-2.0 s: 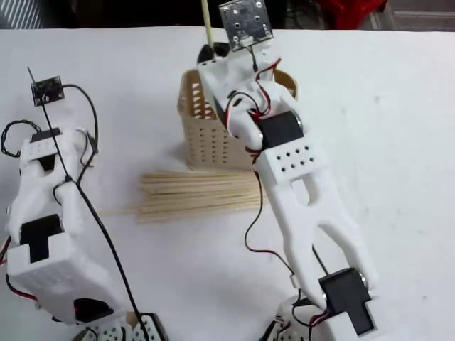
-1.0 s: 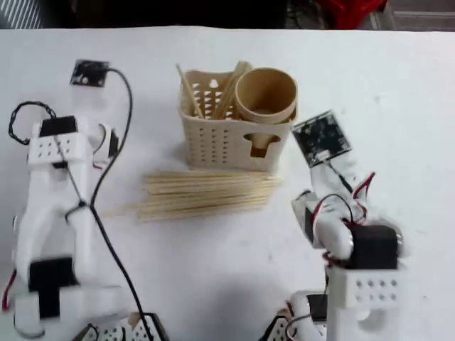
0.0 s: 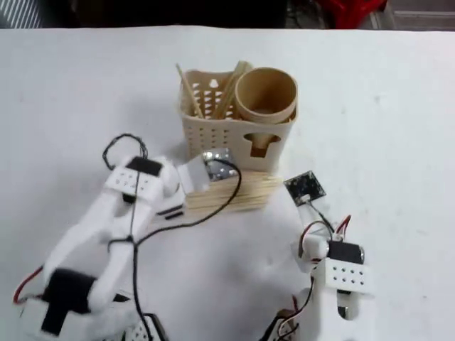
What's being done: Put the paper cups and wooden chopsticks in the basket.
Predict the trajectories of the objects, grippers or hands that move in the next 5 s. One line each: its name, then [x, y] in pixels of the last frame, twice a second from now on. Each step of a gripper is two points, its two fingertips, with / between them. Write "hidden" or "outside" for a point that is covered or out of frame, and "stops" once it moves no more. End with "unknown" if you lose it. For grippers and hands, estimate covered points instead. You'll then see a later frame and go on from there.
wooden chopstick: [203, 202] [203, 202] [206, 201] [208, 196] [204, 177] [197, 153] [177, 86] [204, 63] [228, 66] [232, 72] [210, 98]
wooden chopstick: [205, 198] [205, 198] [207, 198] [208, 194] [204, 177] [197, 153] [178, 87] [204, 63] [228, 67] [235, 73] [224, 96]
left gripper: [176, 200]/[178, 215] [176, 200]/[178, 214] [175, 201]/[177, 215] [174, 201]/[176, 208] [175, 183]/[176, 188] [174, 158]/[176, 163] [165, 99]/[169, 102] [200, 67]/[205, 69] [221, 80]/[227, 82] [218, 83]/[230, 88] [198, 78]/[213, 82]

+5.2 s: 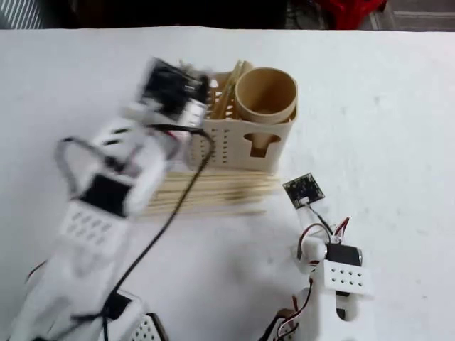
wooden chopstick: [199, 204] [199, 204] [199, 204] [199, 205] [200, 207] [202, 209] [210, 208] [209, 209] stops
wooden chopstick: [200, 206] [200, 206] [200, 206] [200, 207] [201, 209] [204, 211] [214, 212] [215, 212] [215, 212] [215, 214] [216, 219]
wooden chopstick: [201, 215] [201, 215] [201, 215] [201, 215] [201, 215] [204, 215] [216, 216] [219, 217] [219, 217] [219, 218] [219, 224]
left gripper: [191, 75]/[206, 80] [90, 121]/[108, 121] [96, 149]/[110, 148] [98, 160]/[110, 158] stops
right gripper: [298, 247]/[310, 241] [299, 244]/[311, 238] [244, 237]/[252, 226] [217, 231]/[223, 217] [209, 225]/[214, 211] [206, 219]/[209, 206] [220, 212]/[222, 204] [218, 217]/[221, 205] [200, 227]/[202, 212] [199, 226]/[202, 211] [198, 222]/[201, 208]

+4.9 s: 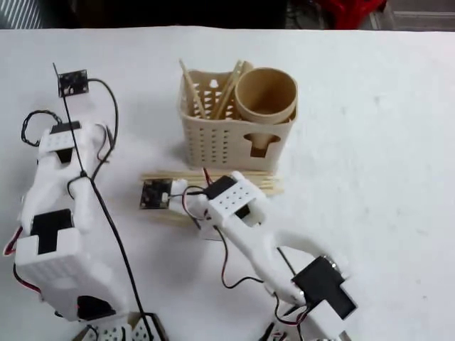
wooden chopstick: [206, 210] [205, 209] [203, 200] [200, 178] [192, 134] [210, 181] [218, 206] [210, 209] [202, 204] [201, 194] [191, 150]
right gripper: [198, 224]/[201, 209] [198, 213]/[200, 206] [203, 204]/[205, 198] [205, 183]/[207, 178] [199, 142]/[202, 136] [226, 190]/[228, 184] [238, 214]/[240, 208] [219, 214]/[221, 208] [202, 207]/[204, 201] [200, 197]/[202, 191] [190, 153]/[193, 147]

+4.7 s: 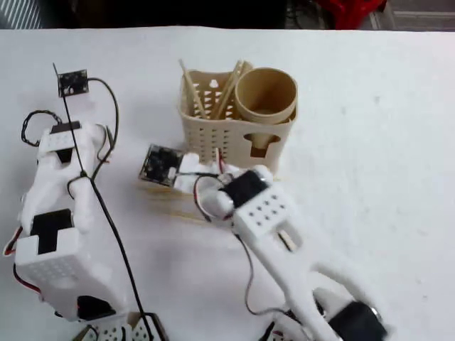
wooden chopstick: [200, 189] [189, 120] [191, 55] [187, 52] [193, 63] [202, 104] [196, 126] stops
right gripper: [201, 193]/[203, 187] [185, 120]/[190, 115] [181, 44]/[188, 40] [179, 43]/[188, 39] [188, 58]/[197, 55] [202, 100]/[215, 96] [214, 137]/[229, 130] [201, 193]/[209, 181] [196, 225]/[200, 212] [203, 222]/[206, 212] [202, 218]/[205, 210]

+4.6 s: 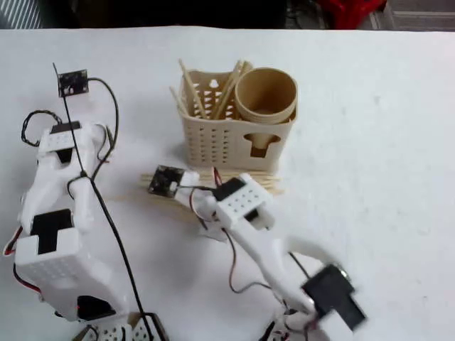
wooden chopstick: [216, 217] [214, 215] [212, 213] [210, 210] [198, 151] [186, 91] [185, 67] [195, 98] [196, 121] stops
wooden chopstick: [220, 225] [218, 229] [216, 232] [214, 235] stops
left gripper: [96, 160]/[109, 158] [96, 160]/[109, 158] [96, 160]/[109, 158] [96, 160]/[109, 158] [96, 160]/[109, 158] [96, 160]/[109, 158] [96, 160]/[109, 158] [96, 160]/[109, 158] [97, 160]/[110, 158] [100, 151]/[116, 155] [184, 227]/[185, 245]
right gripper: [204, 221]/[207, 212] [202, 217]/[204, 209] [199, 213]/[202, 206] [197, 210]/[199, 204] [185, 143]/[189, 139] [173, 77]/[180, 74] [175, 52]/[183, 49] [194, 79]/[206, 74] [233, 121]/[249, 113] [304, 224]/[318, 219] [310, 247]/[322, 242]

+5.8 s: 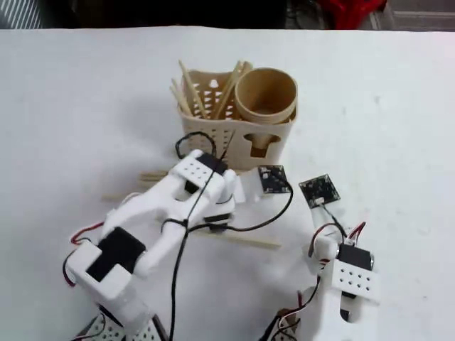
wooden chopstick: [214, 235] [214, 235] [217, 210] [220, 178] [224, 146] hidden hidden hidden [199, 116] stops
left gripper: [220, 217]/[219, 232] [222, 225]/[221, 238] [222, 203]/[222, 213] [220, 174]/[222, 182] [219, 144]/[222, 150] [212, 120]/[220, 124] [206, 95]/[218, 99] [199, 70]/[215, 73] [133, 116]/[149, 118] [91, 143]/[105, 142] [80, 153]/[92, 151]
right gripper: [311, 249]/[323, 244] [311, 249]/[323, 244] [311, 249]/[323, 244] [311, 249]/[323, 244] [311, 249]/[323, 244] [311, 249]/[323, 244] [311, 249]/[323, 244] [311, 249]/[323, 244] [311, 247]/[323, 243] [282, 233]/[293, 226] [223, 208]/[231, 195]

